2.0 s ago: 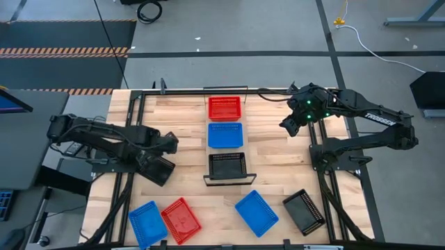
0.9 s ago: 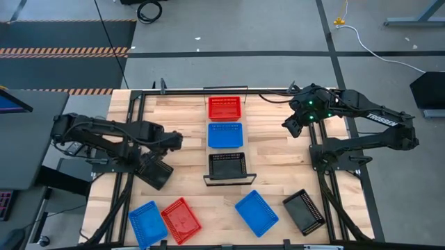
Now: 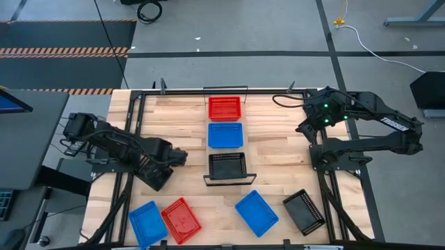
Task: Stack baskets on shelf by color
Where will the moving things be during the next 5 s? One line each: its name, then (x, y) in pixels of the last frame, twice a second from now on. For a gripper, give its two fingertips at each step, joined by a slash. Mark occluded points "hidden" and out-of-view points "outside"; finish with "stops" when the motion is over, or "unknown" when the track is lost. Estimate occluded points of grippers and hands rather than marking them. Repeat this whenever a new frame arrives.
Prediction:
black plastic basket: (154, 172) (168, 157) (187, 133) (205, 136) (223, 145) (228, 151) (227, 155) (227, 164) stops
robot's left gripper: (164, 172)/(172, 167) (182, 162)/(182, 162) (189, 145)/(189, 145) (203, 157)/(203, 157) (220, 160)/(220, 160) (220, 166)/(220, 166) (221, 163)/(221, 165) (223, 163)/(222, 167) (215, 147)/(215, 153) (201, 111)/(203, 117) (190, 97)/(192, 104)
robot's right gripper: (295, 131)/(298, 128) (296, 129)/(298, 126) (295, 123)/(298, 120) (288, 117)/(292, 116) (282, 122)/(286, 120) (281, 124)/(285, 122) (281, 124)/(285, 122) (281, 124)/(285, 123) (286, 132)/(290, 131) (291, 158)/(296, 156) (299, 188)/(308, 184)

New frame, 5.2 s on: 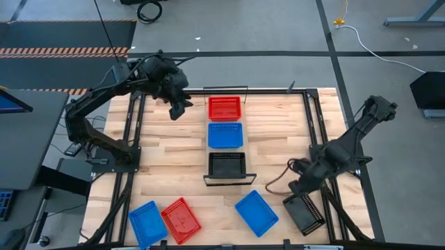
black plastic basket: (304, 212) (305, 211) (307, 209) (308, 208) (308, 207) (308, 207) (308, 207) (308, 185) (278, 153) (247, 139) (234, 154)
robot's left gripper: (191, 98)/(192, 105) (185, 117)/(186, 123) (164, 140)/(165, 146) (157, 179)/(155, 186) (164, 188)/(162, 195) (164, 191)/(163, 199) (164, 191)/(162, 198) (166, 188)/(165, 196) (170, 181)/(170, 189) (172, 179)/(172, 186) (172, 177)/(172, 184)
robot's right gripper: (300, 197)/(309, 193) (305, 207)/(315, 202) (306, 205)/(314, 200) (307, 204)/(314, 198) (307, 212)/(315, 207) (293, 221)/(300, 218) (292, 215)/(297, 212) (297, 193)/(298, 193) (273, 159)/(273, 159) (242, 156)/(242, 156) (234, 166)/(234, 166)

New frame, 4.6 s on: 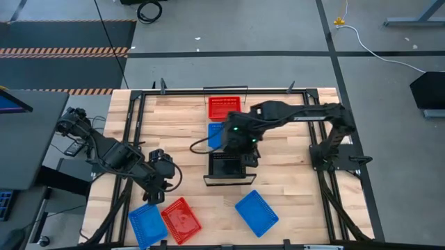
black plastic basket: (241, 141) (232, 157) (229, 161) stops
blue plastic basket: (257, 213) (257, 213) (257, 213) (257, 213) (257, 213) (257, 213) (257, 213) (257, 213) (259, 213) (276, 204) (292, 174)
robot's left gripper: (172, 178)/(172, 185) (172, 176)/(173, 183) (173, 174)/(174, 181) (173, 174)/(174, 181) (178, 174)/(178, 181) (182, 162)/(183, 169) (182, 145)/(182, 152) (178, 152)/(176, 158) (174, 154)/(173, 160) (176, 149)/(175, 155) (184, 146)/(184, 152)
robot's right gripper: (238, 159)/(238, 159) (234, 167)/(234, 167) (230, 166)/(230, 165) (230, 166)/(230, 160) (257, 153)/(259, 147) (286, 162)/(290, 158) (273, 195)/(279, 191) (267, 207)/(275, 201) (267, 213)/(273, 207) (288, 205)/(288, 205) (308, 165)/(308, 165)

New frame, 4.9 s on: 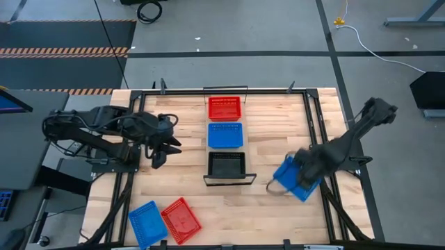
blue plastic basket: (297, 178) (274, 160) (251, 143) (228, 126) (227, 130) (226, 133) stops
robot's left gripper: (181, 145)/(182, 151) (188, 154)/(188, 161) (184, 161)/(184, 168) (185, 155)/(187, 162) (186, 153)/(187, 159) (186, 153)/(187, 159) (181, 164)/(180, 171) (166, 179)/(163, 186) (176, 182)/(173, 189) (179, 186)/(176, 194) (177, 214)/(173, 221)
robot's right gripper: (309, 174)/(310, 174) (287, 139)/(287, 139) (249, 112)/(249, 112) (233, 117)/(233, 117) (232, 124)/(232, 123) (232, 126)/(232, 121) (238, 114)/(240, 106) (262, 117)/(269, 113) (275, 152)/(283, 148) (275, 189)/(283, 185) (282, 215)/(289, 211)

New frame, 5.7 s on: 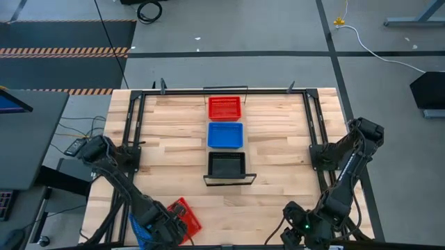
red plastic basket: (181, 220) (184, 212) (187, 203) (201, 171) (222, 110) (232, 92) (226, 98) (225, 104) stops
robot's left gripper: (174, 230)/(168, 239) (179, 226)/(175, 233) (180, 230)/(180, 230) (199, 189)/(199, 189) (220, 126)/(220, 126) (234, 105)/(234, 105) (229, 108)/(229, 108) (225, 113)/(225, 113) (227, 113)/(227, 113) (227, 112)/(227, 114) (223, 114)/(223, 118)
robot's right gripper: (283, 241)/(290, 235) (283, 241)/(289, 235) (283, 241)/(289, 235) (273, 232)/(279, 226) (258, 215)/(265, 211) (255, 212)/(263, 210) (270, 219)/(278, 216) (278, 221)/(286, 217) stops

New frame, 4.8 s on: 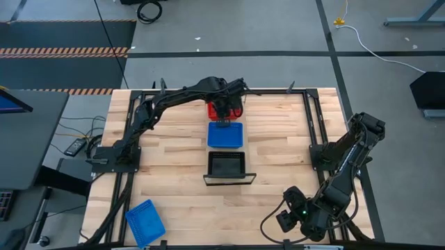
robot's left gripper: (225, 111)/(225, 115) (226, 116)/(226, 119) (218, 116)/(218, 118) (191, 134)/(191, 138) (166, 137)/(166, 144) (147, 167)/(144, 174) (139, 183)/(135, 190) (138, 187)/(133, 193) (136, 183)/(131, 189) (136, 193)/(130, 198) (153, 202)/(144, 208)
robot's right gripper: (279, 222)/(287, 218) (281, 211)/(288, 207) (276, 173)/(283, 169) (268, 159)/(275, 155) (249, 174)/(256, 173) (243, 206)/(250, 206) (232, 223)/(238, 225) (223, 220)/(229, 225) (219, 213)/(224, 217) stops

